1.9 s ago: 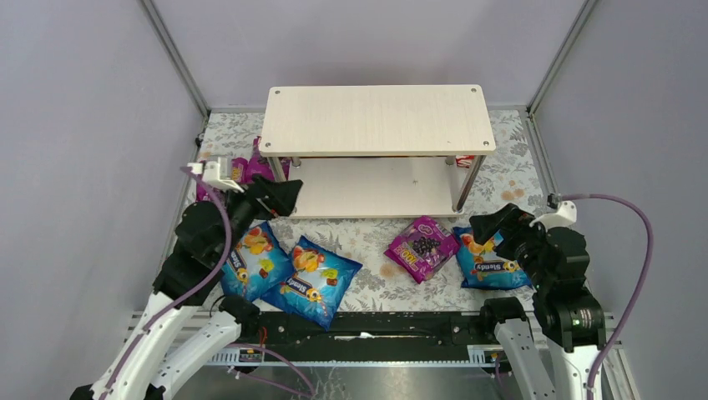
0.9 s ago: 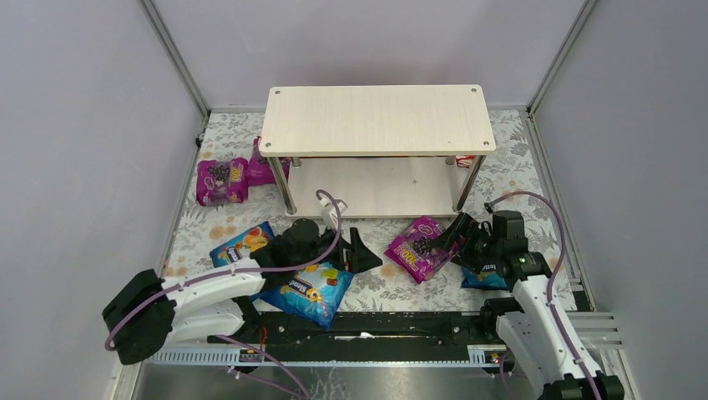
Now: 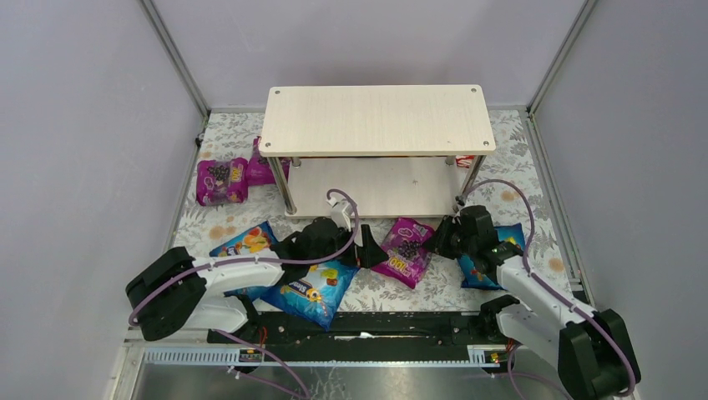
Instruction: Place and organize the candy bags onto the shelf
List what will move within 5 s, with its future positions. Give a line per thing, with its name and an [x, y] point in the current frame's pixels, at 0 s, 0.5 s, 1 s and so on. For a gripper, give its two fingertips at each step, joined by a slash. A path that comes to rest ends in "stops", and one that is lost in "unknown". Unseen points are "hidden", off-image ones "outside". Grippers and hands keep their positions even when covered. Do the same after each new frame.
purple candy bag: [404, 252] [405, 254] [409, 254] [410, 237] [411, 225] [415, 221] [418, 220] [417, 226] [414, 234] [412, 238] [406, 224]
robot's left gripper: [366, 251]/[387, 255] [367, 248]/[382, 247] [365, 247]/[375, 250] [366, 236]/[371, 241] [381, 233]/[381, 242] [408, 234]/[404, 244] [415, 232]/[409, 240] [409, 232]/[398, 242] [412, 240]/[409, 239] [408, 245]/[408, 243] [401, 228]/[401, 226]
robot's right gripper: [423, 246]/[426, 247] [421, 245]/[422, 245] [416, 238]/[416, 238] [416, 218]/[416, 218] [423, 199]/[423, 199] [424, 198]/[424, 198] [428, 196]/[428, 196] [435, 201]/[435, 201] [425, 206]/[425, 206] [430, 216]/[433, 218] [438, 220]/[448, 223]

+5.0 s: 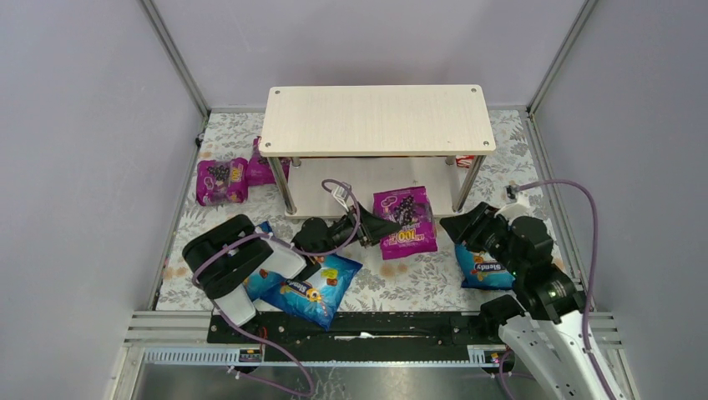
purple candy bag: [405, 222] [419, 206] [427, 194] [426, 181] stops
robot's left gripper: [401, 226]/[401, 224] [416, 208]/[419, 208] [422, 198]/[425, 197] [421, 186]/[427, 183] [409, 190]/[422, 184] [402, 192]/[410, 188] [411, 185]/[416, 183] [411, 185]/[415, 183] [406, 183]/[412, 181] [388, 199]/[401, 198] [364, 223]/[381, 231]
robot's right gripper: [441, 219]/[452, 223] [482, 220]/[496, 221] [484, 228]/[498, 229] [484, 228]/[499, 230] [483, 229]/[498, 231] [482, 231]/[497, 232] [480, 232]/[495, 234] [480, 232]/[495, 234] [480, 232]/[494, 234] [477, 232]/[492, 234] [418, 237]/[431, 242]

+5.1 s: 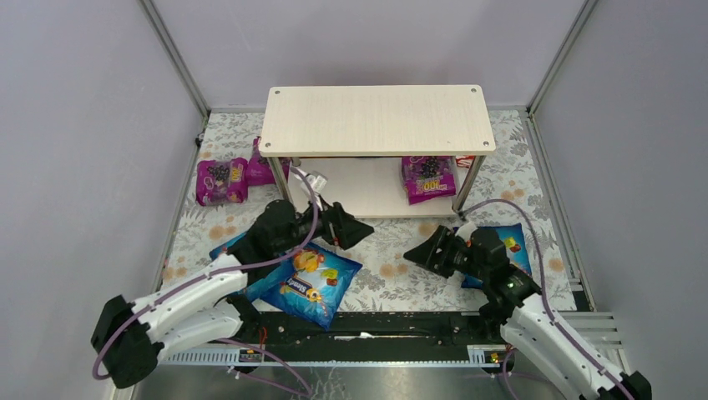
blue Slendy candy bag: [312, 281] [312, 281] [319, 279] [335, 275] [347, 272] [352, 270] [352, 270] [355, 268] [361, 264] stops
robot's left gripper: [355, 216]/[373, 226] [323, 197]/[348, 206] [317, 199]/[344, 206] [321, 205]/[347, 210] [345, 244]/[366, 247] [334, 260]/[355, 257] [337, 265]/[355, 258] [343, 268]/[358, 259] [344, 272]/[358, 263] [352, 283]/[368, 276] [351, 296]/[367, 285]
robot's right gripper: [404, 255]/[416, 262] [366, 276]/[382, 283] [351, 261]/[361, 266] [371, 258]/[371, 258] [385, 247]/[385, 247] [386, 249]/[405, 252] [366, 275]/[387, 283] [368, 255]/[386, 270] [374, 247]/[398, 252] [387, 266]/[406, 272] [382, 270]/[394, 278]

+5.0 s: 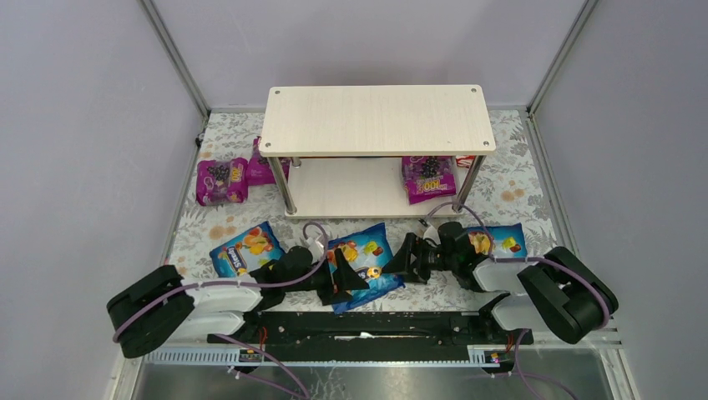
blue Slendy candy bag: [364, 266] [362, 266] [362, 265] [361, 264] [361, 261] [367, 259] [398, 261] [408, 251] [391, 191] [390, 123] [428, 110]
robot's left gripper: [352, 297]/[368, 286] [356, 297]/[370, 285] [353, 296]/[368, 284] [356, 297]/[371, 285] [355, 294]/[371, 284] [345, 282]/[365, 276] [334, 221]/[360, 223] [316, 181]/[348, 188] [290, 158]/[326, 167] [278, 160]/[315, 170] [289, 164]/[325, 177]
robot's right gripper: [382, 270]/[394, 278] [372, 264]/[382, 272] [375, 257]/[390, 262] [371, 263]/[378, 271] [377, 261]/[378, 262] [384, 258]/[386, 259] [407, 260]/[409, 259] [412, 250]/[414, 248] [405, 179]/[406, 176] [383, 90]/[386, 89] [454, 108]/[457, 110]

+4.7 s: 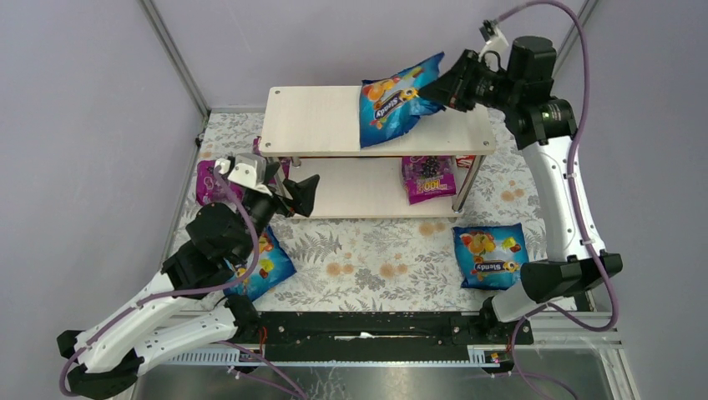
blue Slendy candy bag: [399, 101] [443, 115] [445, 115] stops
robot's left gripper: [282, 163]/[318, 174] [295, 166]/[330, 181] [299, 167]/[333, 183] [300, 168]/[334, 184] [302, 169]/[336, 185] [304, 169]/[337, 185] [304, 169]/[338, 185] [306, 169]/[339, 186] [307, 169]/[340, 185] [314, 174]/[346, 190] [306, 240]/[333, 241]
robot's right gripper: [419, 92]/[422, 93] [468, 119]/[470, 120] [470, 118]/[473, 119] [469, 119]/[495, 130] [477, 126]/[498, 135] [492, 129]/[493, 129] [495, 127]/[495, 127] [496, 128]/[496, 128] [491, 126]/[507, 130] [489, 168]/[524, 174] [435, 232]/[457, 225]

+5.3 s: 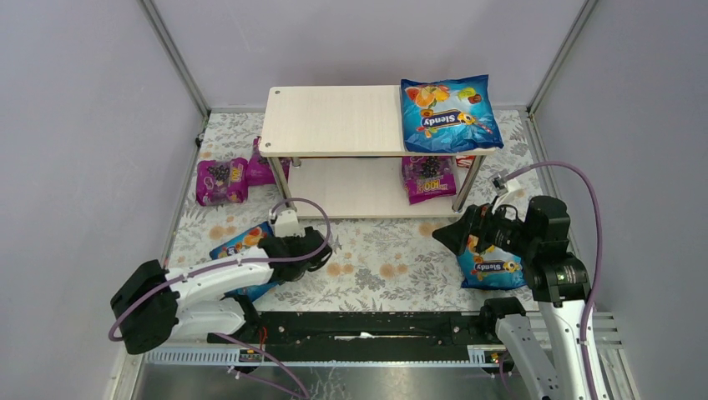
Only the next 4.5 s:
blue Slendy candy bag: [253, 262] [259, 264] [279, 270] [340, 282] [359, 286] [358, 286] [371, 277] [387, 266] [393, 261] [388, 258]
robot's left gripper: [278, 261]/[308, 253] [284, 260]/[291, 257] [314, 266]/[314, 266] [385, 284]/[385, 284] [416, 273]/[416, 273] [373, 230]/[391, 243] [361, 228]/[380, 242] [358, 243]/[379, 256] [338, 260]/[363, 264] [358, 266]/[365, 266]
robot's right gripper: [433, 232]/[454, 223] [432, 232]/[452, 224] [427, 231]/[447, 232] [422, 235]/[440, 241] [418, 243]/[435, 252] [386, 283]/[403, 288] [388, 295]/[391, 295] [413, 239]/[423, 241] [410, 263]/[434, 269] [404, 272]/[412, 274]

